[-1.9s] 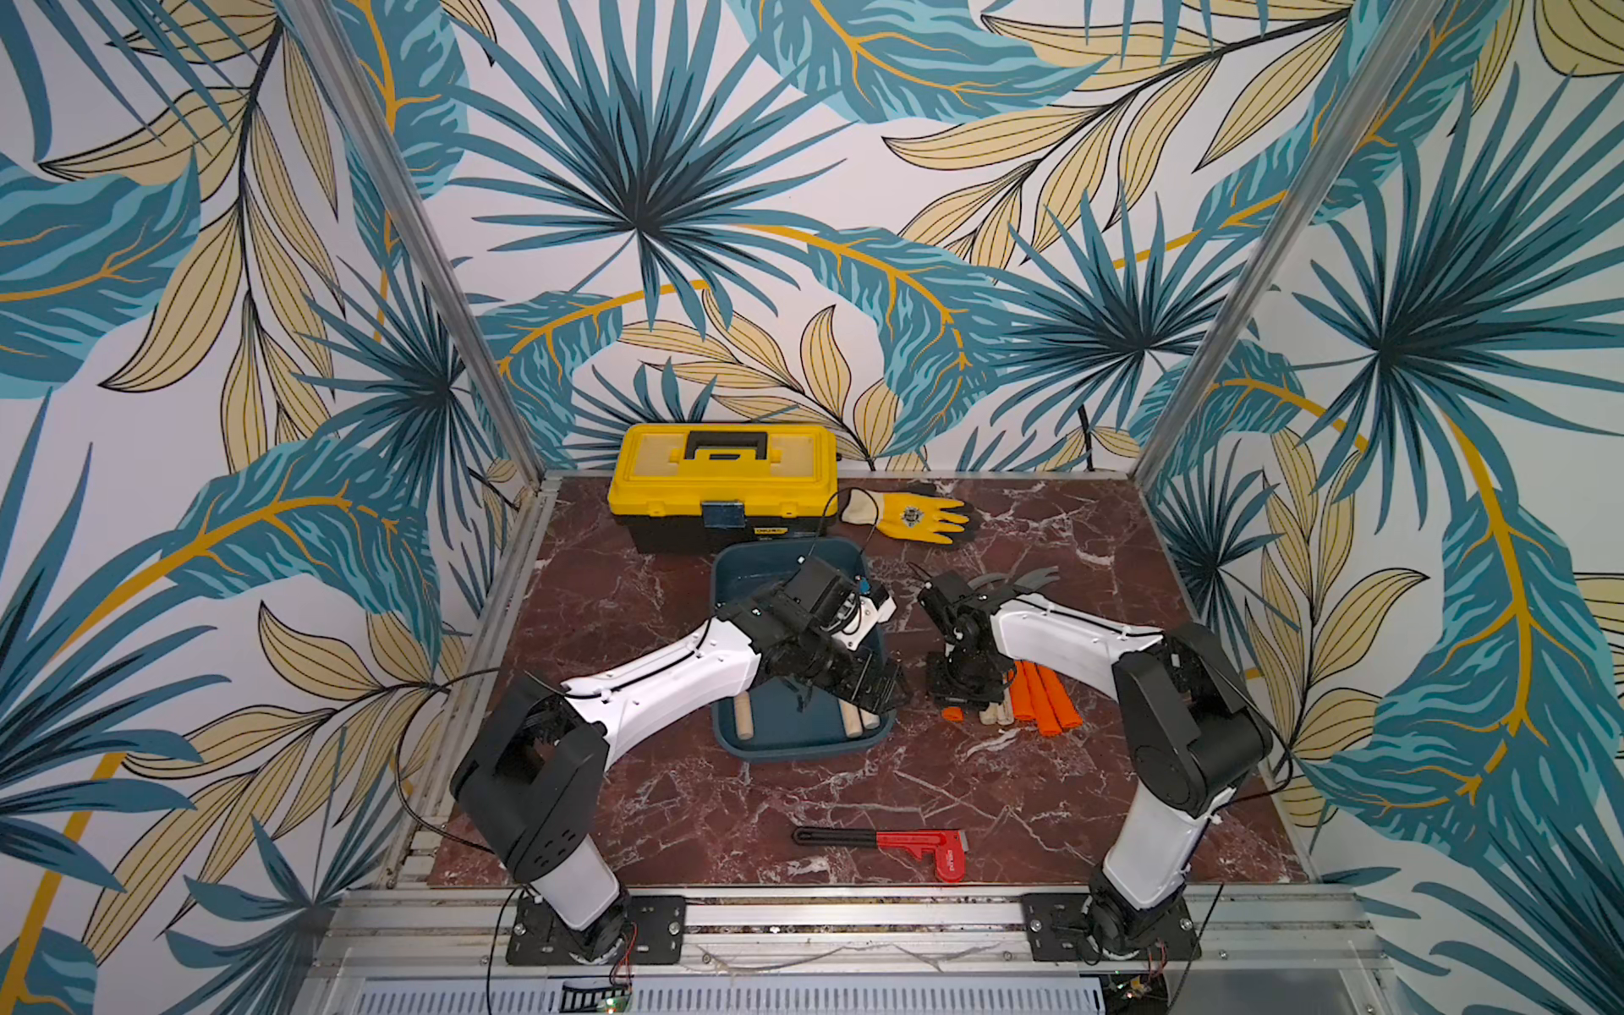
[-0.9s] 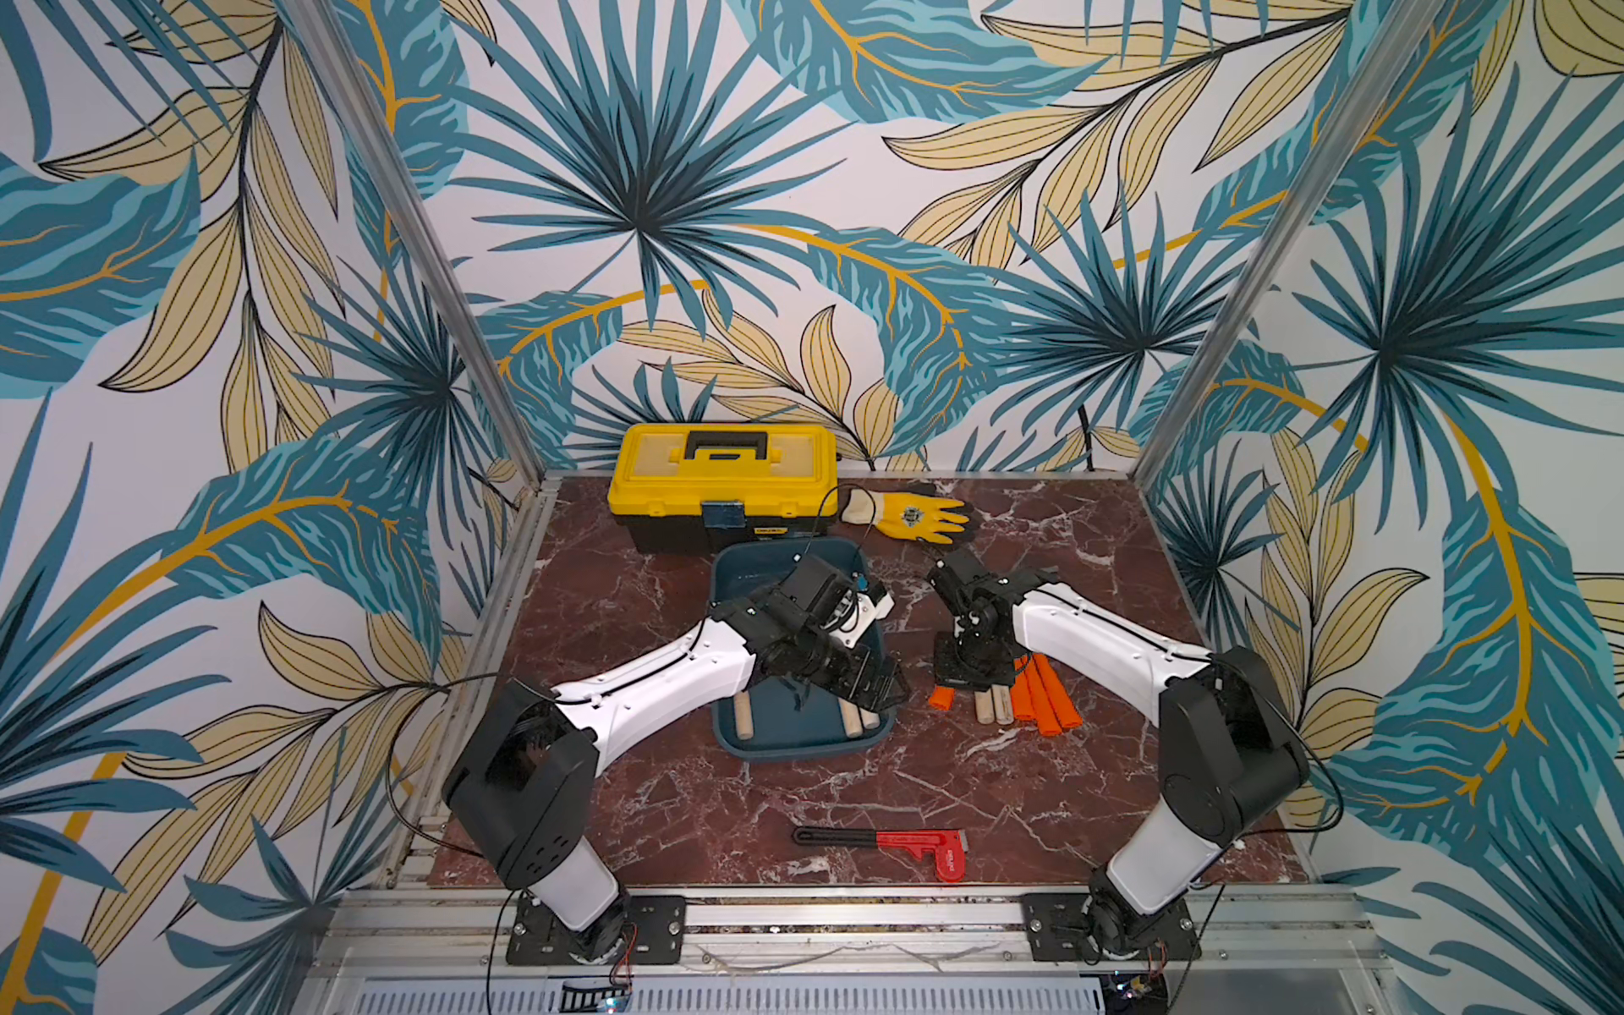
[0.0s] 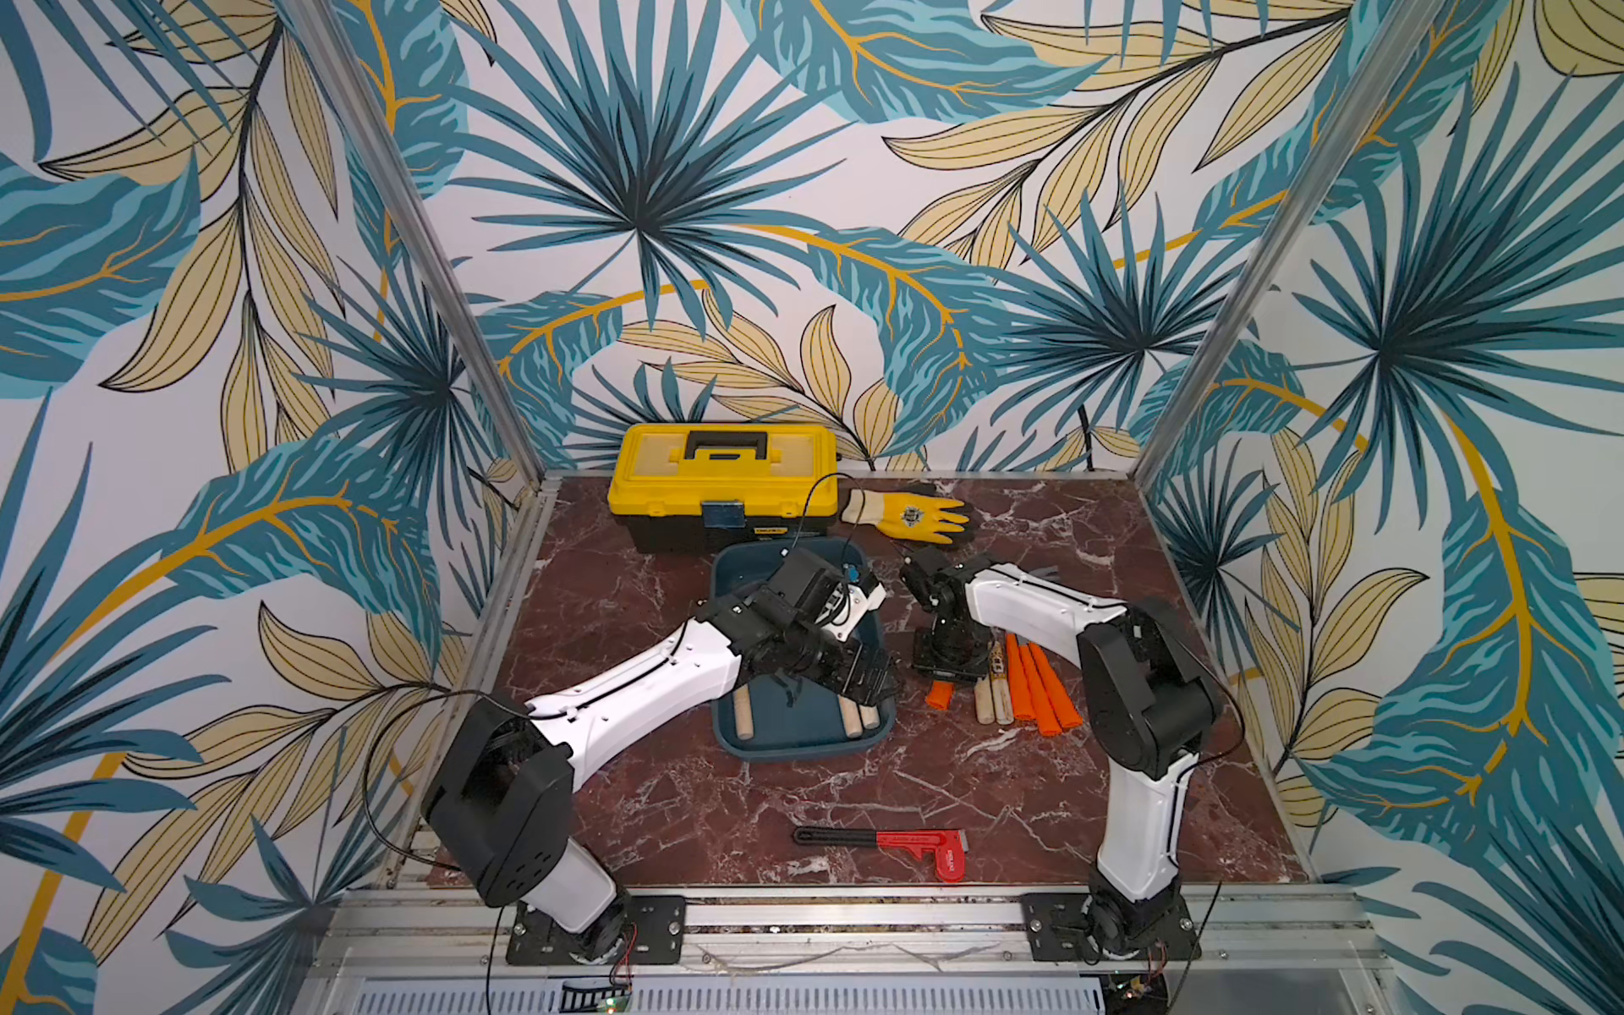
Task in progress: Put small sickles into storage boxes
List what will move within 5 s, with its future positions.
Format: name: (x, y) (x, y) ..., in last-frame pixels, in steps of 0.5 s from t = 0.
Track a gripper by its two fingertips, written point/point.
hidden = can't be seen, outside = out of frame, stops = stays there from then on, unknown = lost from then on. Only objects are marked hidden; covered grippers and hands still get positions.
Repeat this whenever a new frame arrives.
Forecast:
orange-handled sickle: (946, 637) (949, 635) (952, 633) (954, 632) (956, 651) (954, 665) stops

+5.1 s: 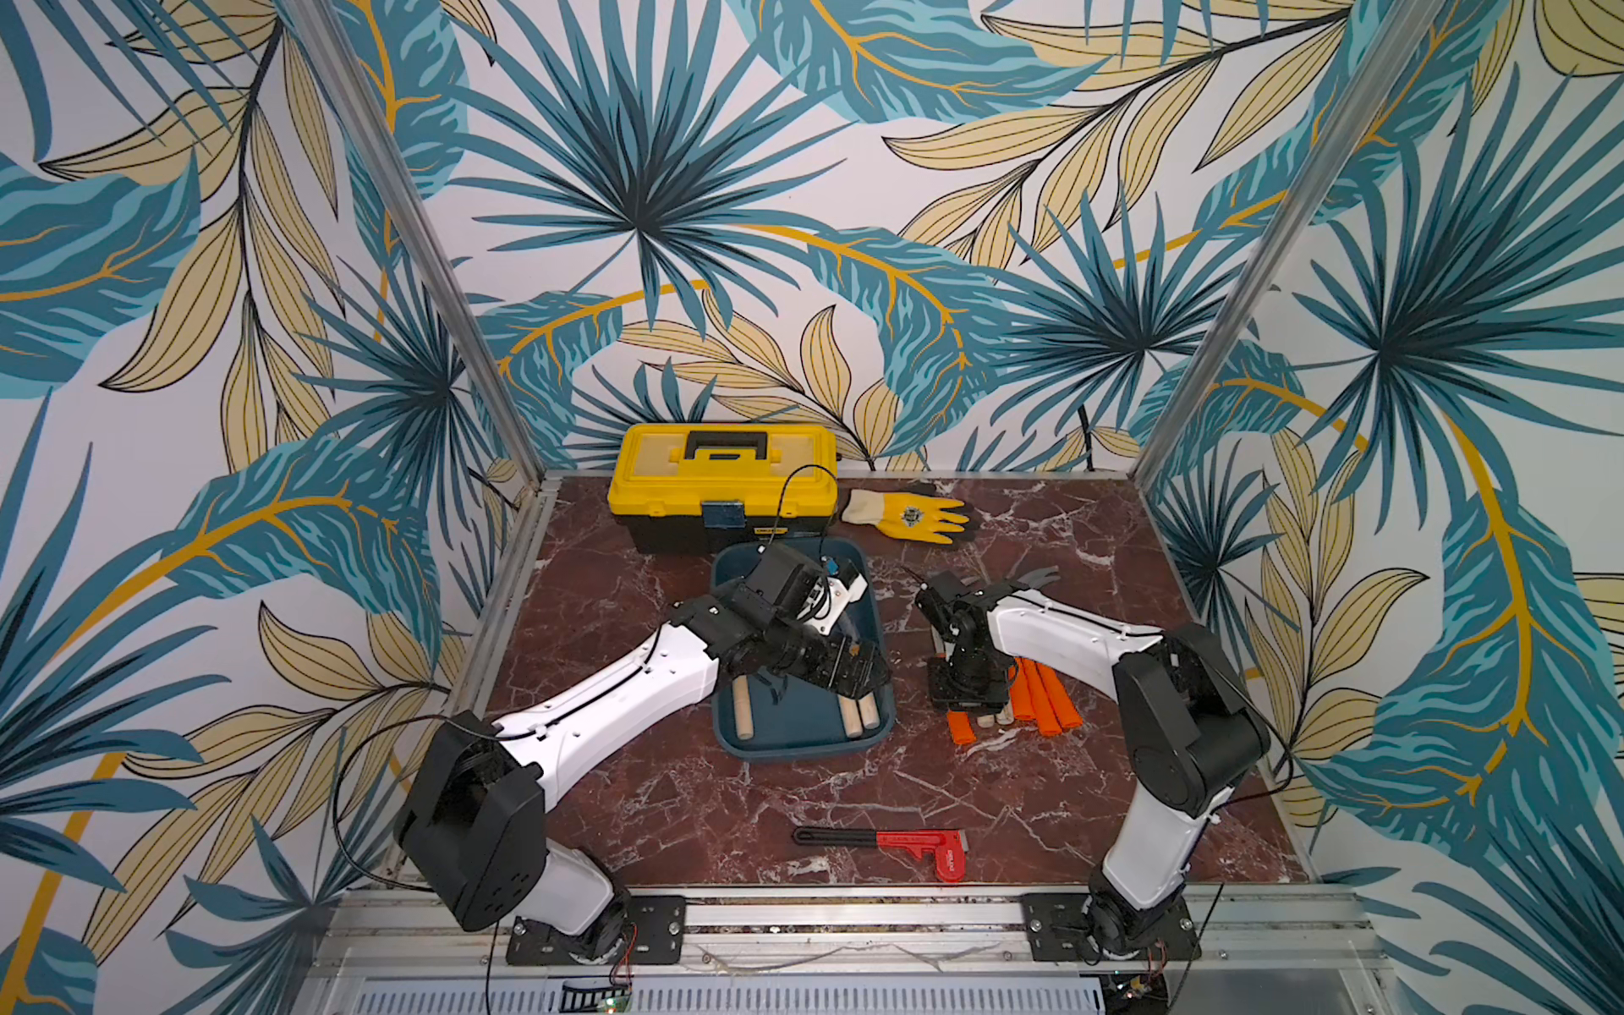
right gripper: (946, 703)/(964, 703) (944, 705)/(962, 705) (946, 705)/(964, 705) (943, 691)/(962, 692) (937, 680)/(960, 686) (928, 660)/(951, 668) (925, 660)/(946, 669) (922, 660)/(942, 668) (928, 663)/(948, 669) (940, 669)/(958, 671) (946, 665)/(964, 665)

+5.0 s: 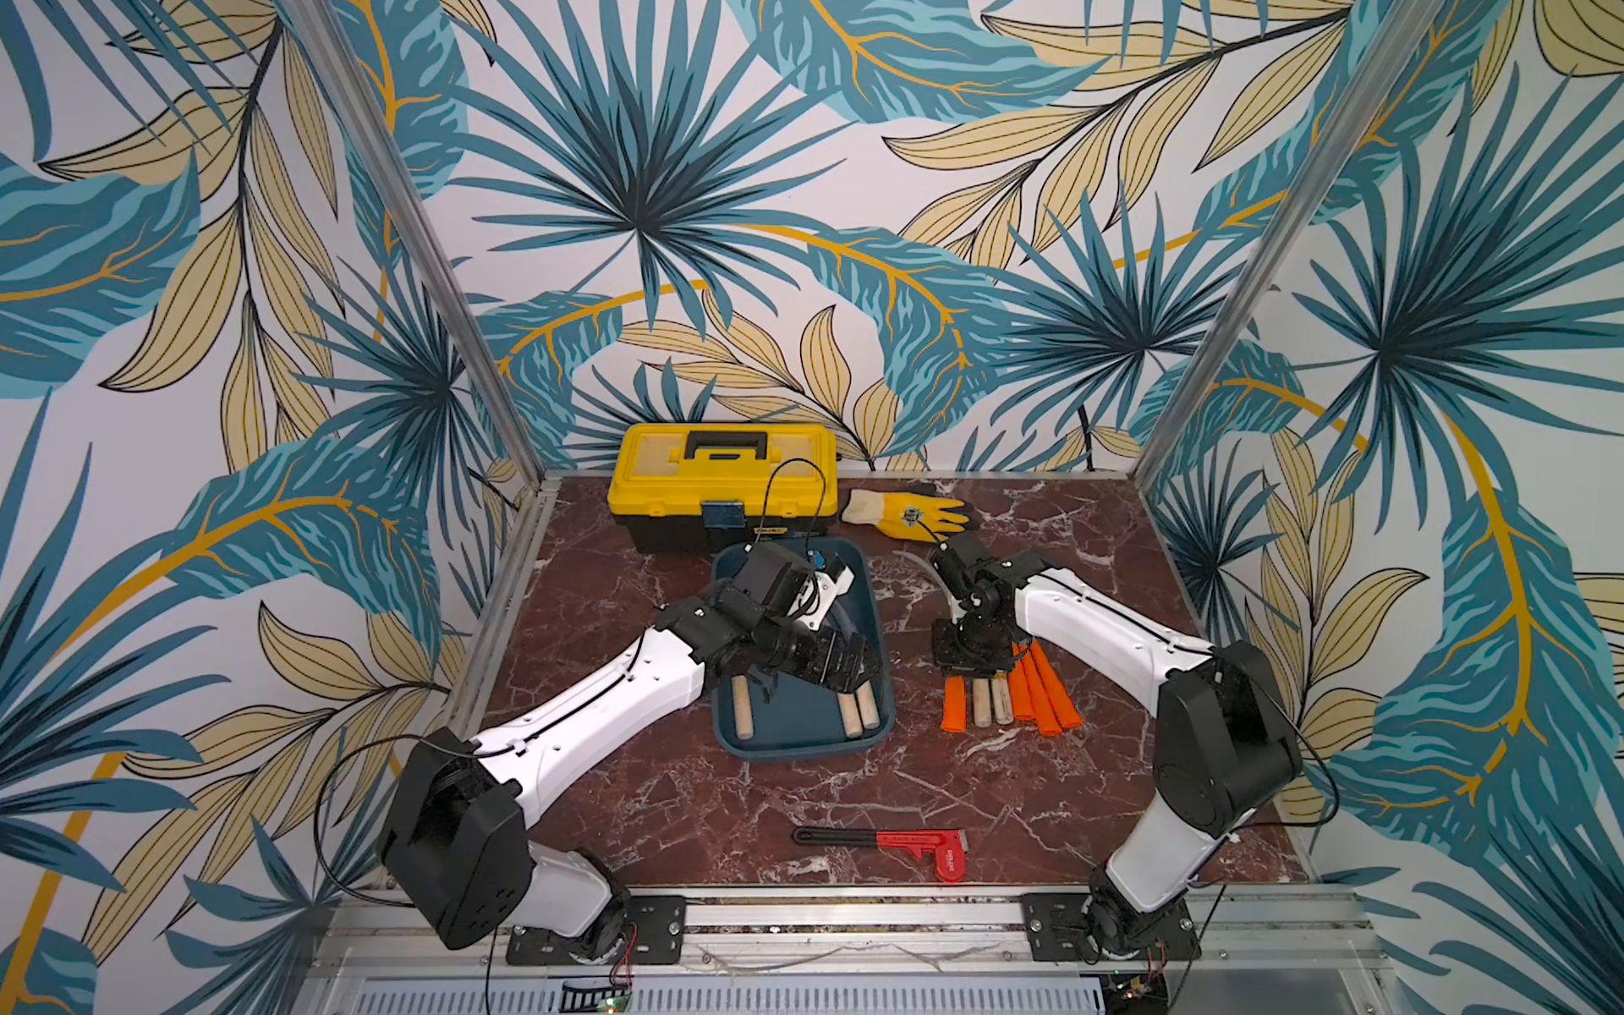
orange-handled sickle: (952, 647) (936, 633) (897, 628) (854, 634) (828, 645) stops
left gripper: (858, 693)/(870, 670) (842, 694)/(855, 668) (821, 708)/(834, 675) (797, 725)/(813, 688) (778, 741)/(795, 704) (775, 742)/(793, 705) (784, 731)/(802, 693) (789, 723)/(807, 685) (825, 713)/(837, 683) (868, 702)/(881, 675) (894, 696)/(906, 671)
right gripper: (946, 665)/(964, 665) (929, 652)/(947, 652) (893, 647)/(910, 647) (852, 652)/(870, 652) (828, 664)/(846, 664) (821, 669)/(839, 669) (817, 667)/(837, 667) (820, 652)/(845, 652) (870, 667)/(896, 667) (932, 678)/(957, 678) (959, 685)/(984, 685)

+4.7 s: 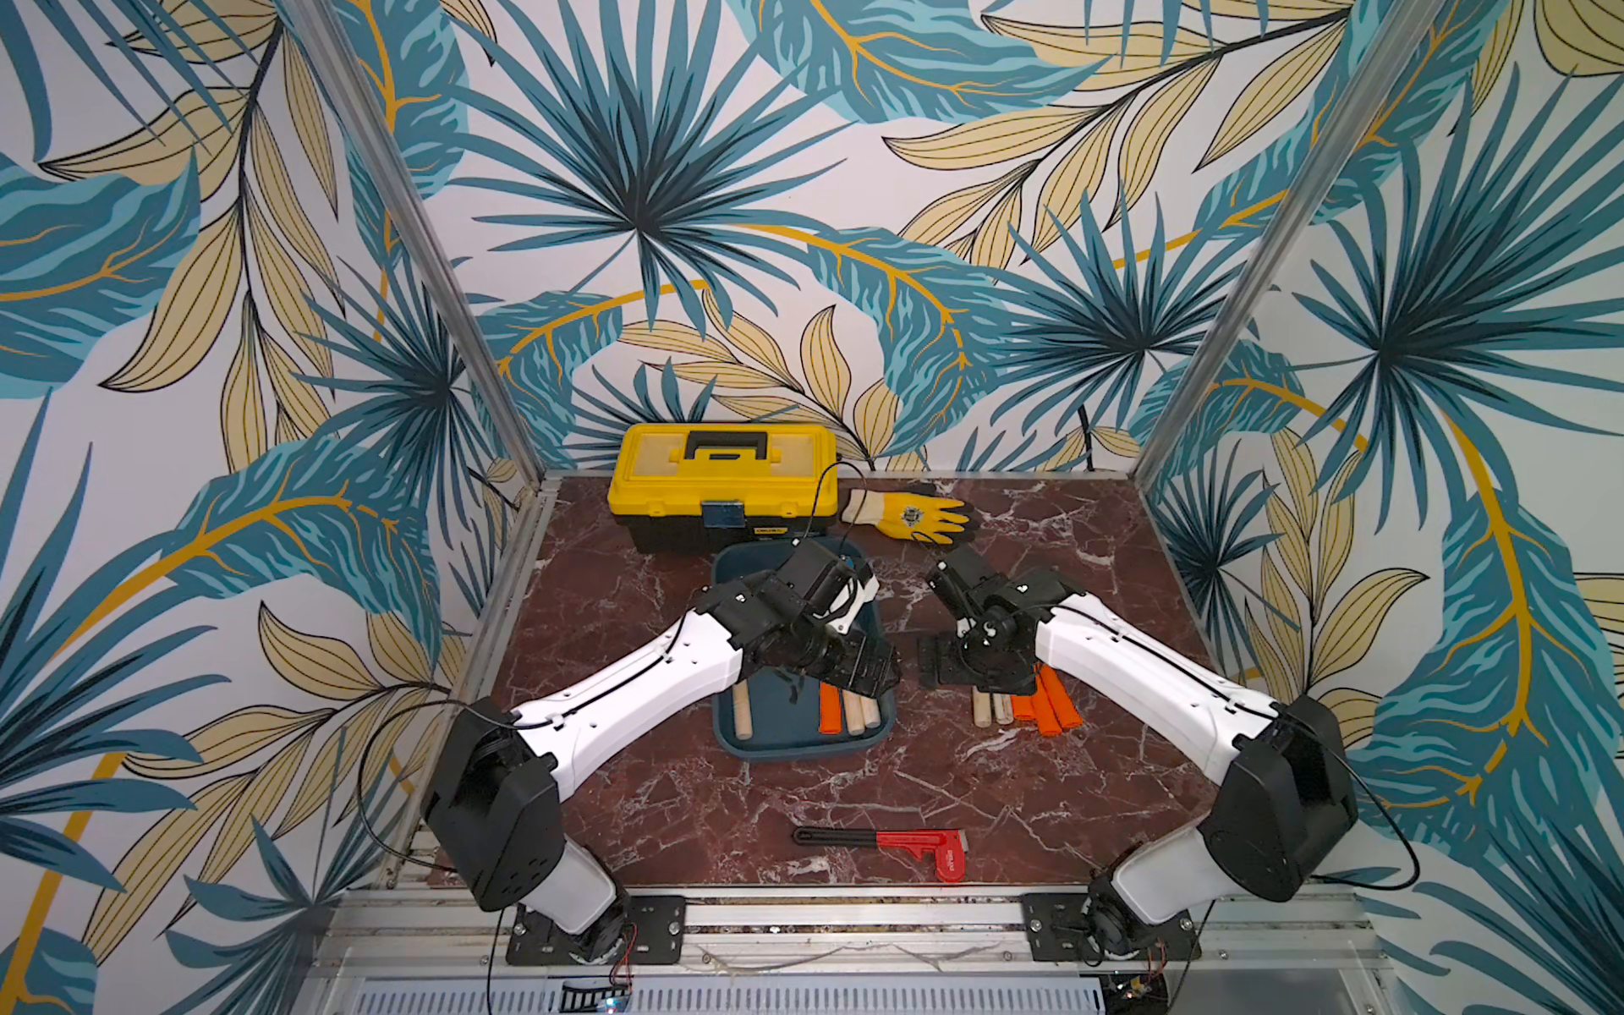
wooden-handled sickle: (982, 652) (982, 652) (982, 652) (981, 652) (978, 649) (974, 647) (961, 647) (944, 647) (910, 646) (877, 645) (842, 642)
left gripper: (886, 698)/(898, 672) (899, 695)/(911, 670) (913, 692)/(924, 667) (923, 691)/(933, 665) (918, 693)/(930, 668) (913, 695)/(926, 670) (882, 721)/(895, 695) (850, 751)/(863, 723) (816, 766)/(831, 733) (783, 781)/(800, 744) (758, 780)/(776, 740)
right gripper: (957, 683)/(982, 683) (961, 687)/(985, 687) (966, 692)/(987, 692) (969, 695)/(989, 695) (968, 693)/(986, 693) (967, 690)/(982, 690) (956, 691)/(971, 691) (941, 695)/(957, 695) (912, 696)/(927, 696) (884, 698)/(899, 698) (848, 692)/(863, 692)

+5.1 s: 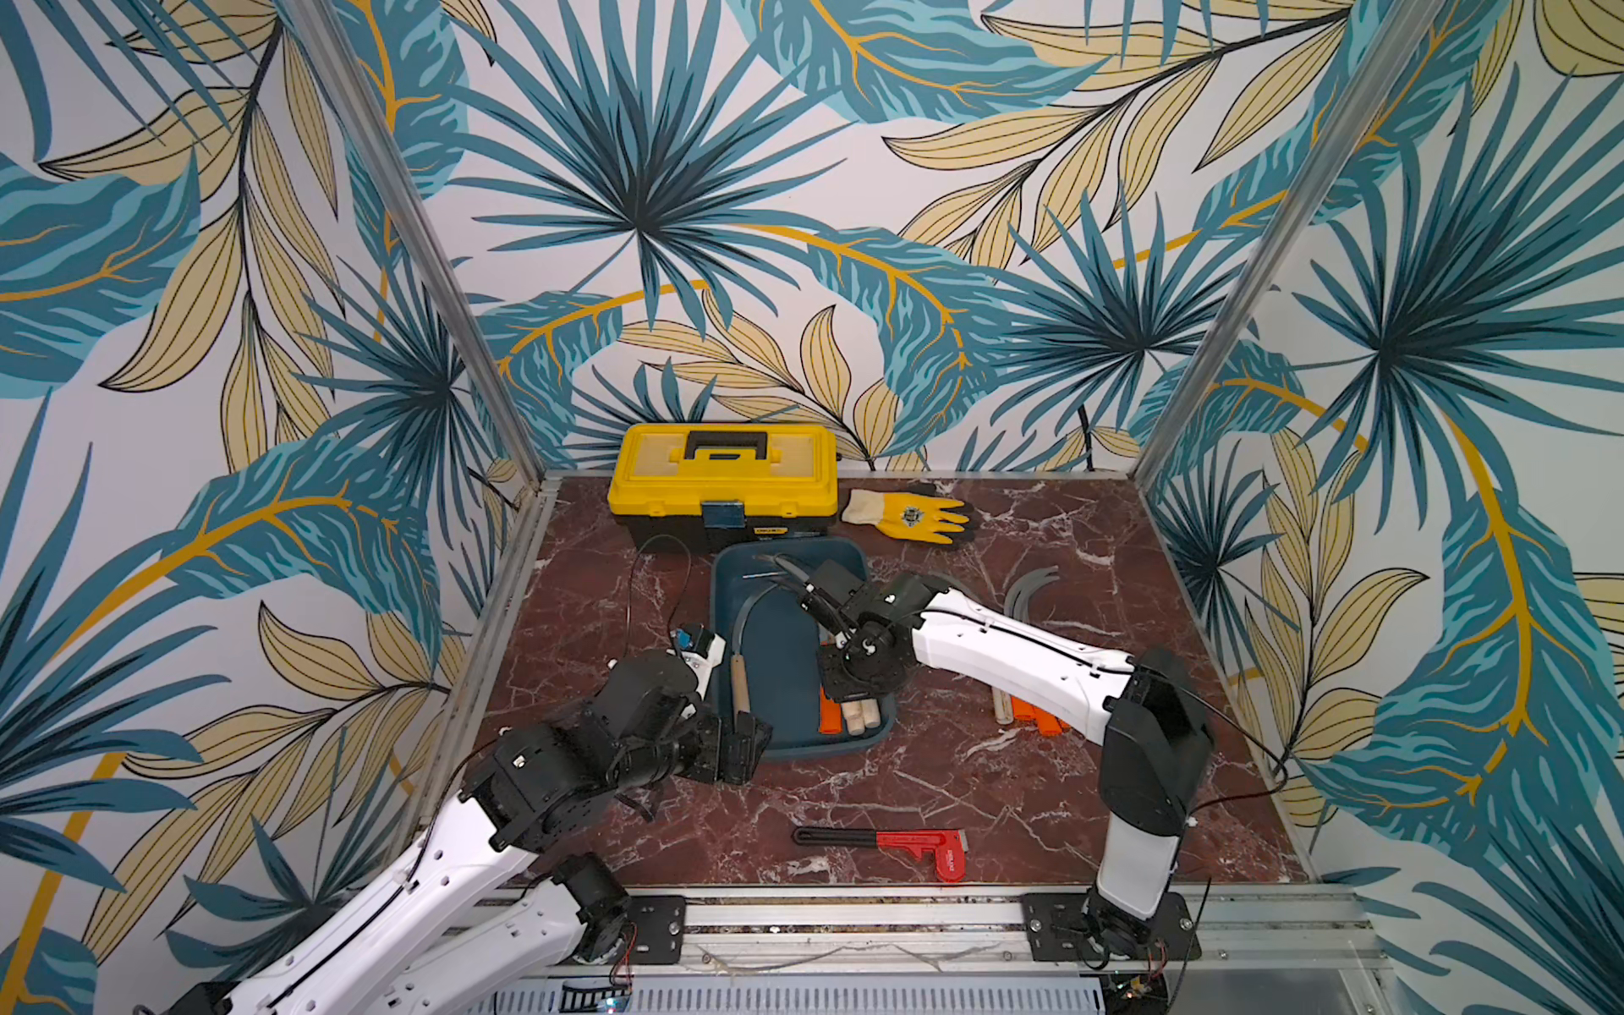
wooden-handled sickle: (835, 642) (811, 644) stops
left gripper: (754, 779)/(771, 738) (746, 771)/(763, 728) (748, 761)/(764, 718) (754, 752)/(769, 710) (767, 742)/(784, 701) (803, 727)/(817, 693) (845, 719)/(858, 690) (886, 710)/(898, 684) (921, 695)/(934, 670) stops
right gripper: (840, 690)/(855, 690) (814, 690)/(829, 690) (805, 689)/(821, 689) (803, 685)/(823, 685) (812, 676)/(837, 676) (860, 674)/(885, 674) (912, 684)/(937, 684) (951, 687)/(976, 687) (974, 680)/(1000, 680) stops

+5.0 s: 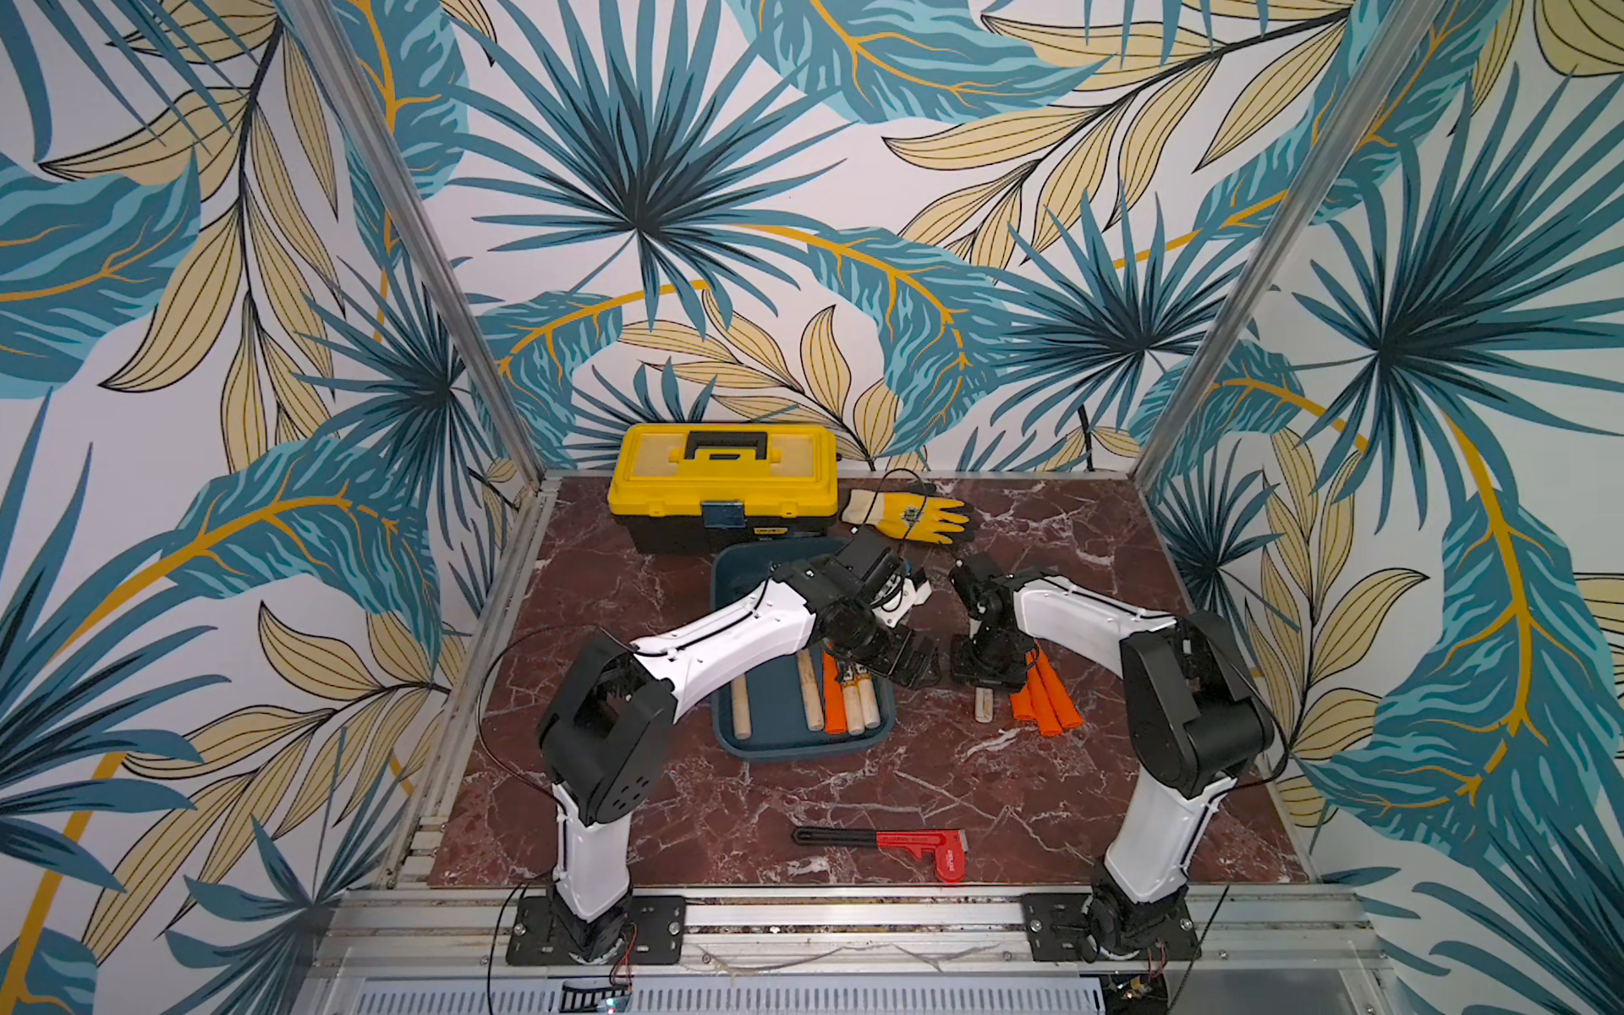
wooden-handled sickle: (984, 645) (974, 642) (965, 637) (948, 637) (916, 642) (880, 644) (845, 649) (828, 650) (815, 650) stops
left gripper: (929, 688)/(939, 665) (921, 690)/(934, 667) (902, 707)/(915, 684) (882, 734)/(895, 709) (845, 754)/(860, 723) (801, 773)/(818, 736) (768, 788)/(786, 748) (758, 788)/(776, 746) (754, 784)/(771, 741) (760, 763)/(778, 721) (769, 747)/(786, 706)
right gripper: (977, 680)/(992, 680) (969, 678)/(984, 678) (962, 675)/(977, 675) (947, 680)/(963, 680) (916, 688)/(931, 688) (884, 692)/(900, 692) (850, 695)/(865, 695) (830, 694)/(846, 694) (815, 690)/(830, 690) (808, 678)/(828, 678) (811, 664)/(835, 664)

